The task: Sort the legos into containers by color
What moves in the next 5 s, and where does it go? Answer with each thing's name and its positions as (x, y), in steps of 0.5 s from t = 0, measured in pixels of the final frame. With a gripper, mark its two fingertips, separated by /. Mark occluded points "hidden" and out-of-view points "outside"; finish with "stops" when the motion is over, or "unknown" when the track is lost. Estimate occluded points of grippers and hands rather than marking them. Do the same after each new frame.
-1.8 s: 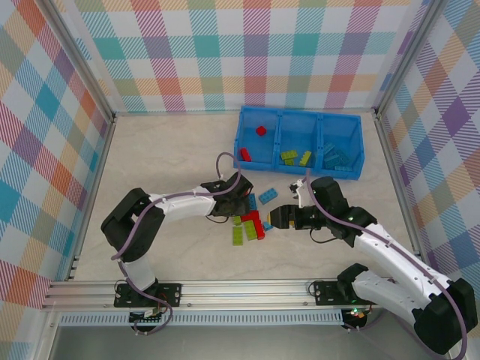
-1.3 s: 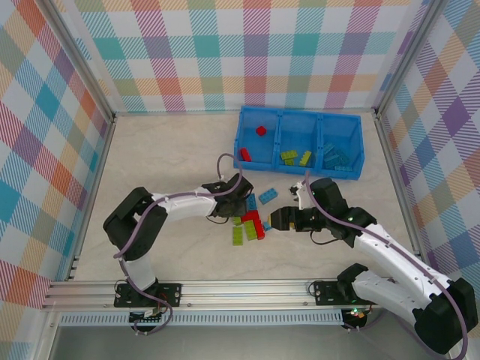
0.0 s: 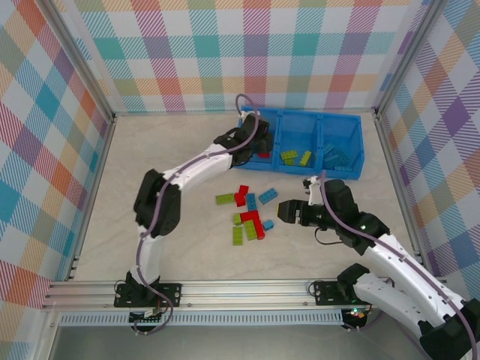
red lego brick: (239, 199) (239, 199) hidden hidden hidden (249, 150) (254, 157) stops
robot's left gripper: (248, 139)/(266, 139) (189, 156)/(212, 160) (191, 213)/(206, 241) (199, 217)/(208, 248) (201, 221)/(208, 254) (190, 205)/(207, 232) (180, 200)/(202, 222) (205, 208)/(211, 240) (228, 189)/(231, 213) (224, 192)/(228, 209) (222, 198)/(224, 206)
robot's right gripper: (277, 209)/(291, 210) (249, 203)/(265, 201) (234, 203)/(248, 198) (234, 203)/(244, 199) (241, 202)/(248, 200) (249, 148)/(257, 146) (246, 146)/(260, 143) (256, 191)/(274, 182) (266, 208)/(283, 195) (270, 208)/(287, 196) (270, 210)/(288, 198)

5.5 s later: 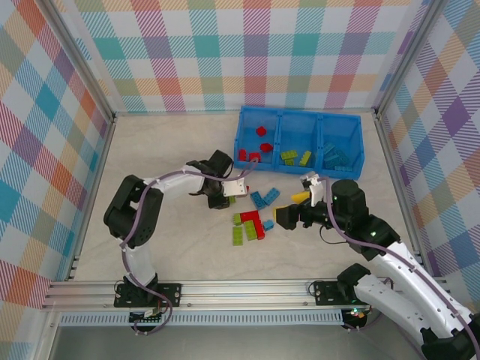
long green lego brick: (227, 200) (282, 152) (305, 145) (302, 153) stops
long blue lego brick: (271, 196) (271, 196) (271, 196) (271, 196) (271, 196) (271, 196) hidden hidden hidden (334, 153) hidden
robot's left gripper: (223, 197)/(225, 203) (272, 149)/(275, 157) (300, 141)/(307, 152) (289, 148)/(298, 163) (241, 201)/(245, 227) (221, 224)/(220, 249) (220, 226)/(219, 251) (220, 223)/(218, 256) (212, 205)/(222, 239) (206, 199)/(220, 231) (213, 210)/(219, 244)
robot's right gripper: (273, 209)/(291, 198) (291, 194)/(314, 189) (304, 196)/(328, 196) (300, 196)/(325, 199) (272, 197)/(296, 203) (262, 190)/(286, 196) (272, 194)/(284, 198) (284, 190)/(292, 192) (335, 143)/(343, 146) (331, 134)/(347, 141) (281, 173)/(296, 173)

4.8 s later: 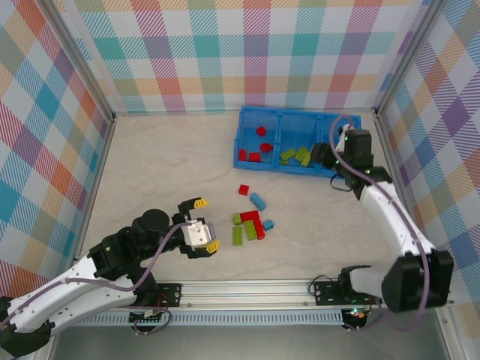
long blue lego brick: (257, 201) hidden hidden hidden hidden hidden hidden (329, 139) stops
robot's left gripper: (209, 206)/(218, 239) (215, 215)/(219, 248) (216, 217)/(218, 250) (215, 214)/(220, 247) (197, 187)/(219, 212) (191, 181)/(216, 200) (194, 182)/(218, 200) (203, 188)/(229, 194) (229, 184)/(252, 188) (241, 188)/(250, 190) (245, 175)/(251, 177)
robot's right gripper: (315, 150)/(330, 155) (255, 201)/(269, 198) (252, 204)/(262, 201) (263, 196)/(268, 194) (324, 145)/(329, 147) (331, 127)/(337, 131) (325, 140)/(339, 150) (284, 180)/(300, 181) (261, 232)/(282, 229) (264, 227)/(285, 226) (266, 223)/(288, 222)

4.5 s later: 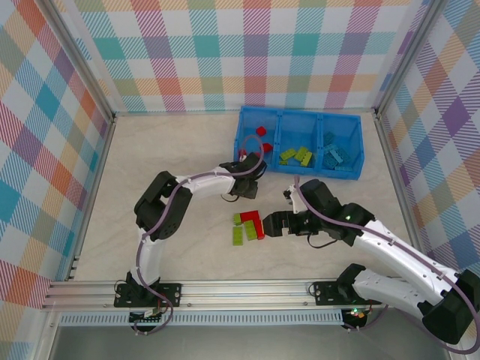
robot's left gripper: (241, 188)/(250, 190) (244, 176)/(251, 178) (258, 121)/(265, 122) (248, 133)/(262, 134) (237, 164)/(255, 178) (204, 190)/(222, 209) (203, 197)/(220, 222) (216, 213)/(224, 246) (201, 194)/(219, 222) (191, 188)/(214, 212) (192, 190)/(214, 216)
robot's right gripper: (264, 227)/(285, 226) (266, 224)/(288, 222) (273, 222)/(294, 221) (276, 225)/(299, 226) (267, 216)/(293, 222) (265, 217)/(288, 232) (272, 228)/(280, 235) (278, 217)/(285, 222) (325, 155)/(332, 160) (328, 132)/(343, 143) (302, 157)/(317, 163)

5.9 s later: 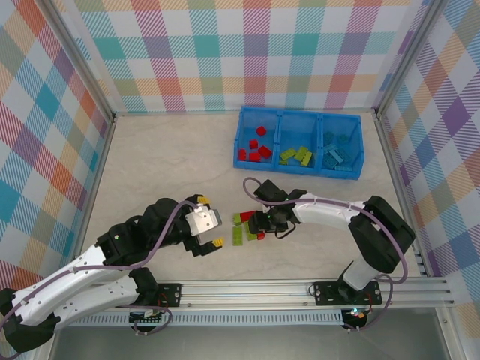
small red lego brick: (253, 144) (253, 144) hidden hidden (247, 132) stops
long red lego brick: (259, 229) hidden (252, 135) (254, 142) (253, 147) stops
robot's left gripper: (210, 205)/(222, 236) (212, 208)/(221, 240) (204, 201)/(217, 232) (197, 196)/(214, 224) (197, 196)/(214, 223) (203, 199)/(228, 206) (223, 215)/(240, 214) (230, 216)/(239, 215) (226, 216)/(231, 215) (249, 188)/(253, 188) (295, 150)/(299, 150)
robot's right gripper: (253, 229)/(267, 229) (264, 228)/(270, 227) (252, 164)/(258, 163) (252, 132)/(259, 131) (257, 144)/(268, 142) (271, 205)/(285, 204) (273, 223)/(288, 223) (274, 224)/(288, 224) (273, 223)/(287, 224) (279, 214)/(295, 215) (299, 201)/(317, 202)

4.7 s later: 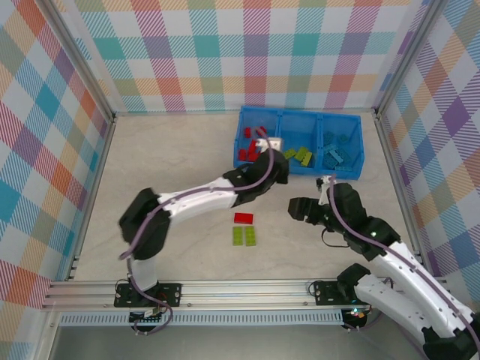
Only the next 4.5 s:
long green lego brick: (250, 236) (250, 236) hidden hidden hidden hidden (301, 144) hidden hidden (299, 153)
robot's left gripper: (278, 161)/(283, 162) (293, 144)/(303, 145) (255, 149)/(266, 150) (200, 201)/(211, 213) (203, 219)/(212, 244) (200, 215)/(211, 244) stops
robot's right gripper: (290, 203)/(307, 204) (301, 203)/(319, 205) (292, 208)/(310, 211) (252, 238)/(271, 238) (242, 240)/(255, 239) (254, 214)/(261, 213) (298, 148)/(305, 149) (290, 143)/(302, 146) (249, 214)/(263, 213) (228, 237)/(244, 234)

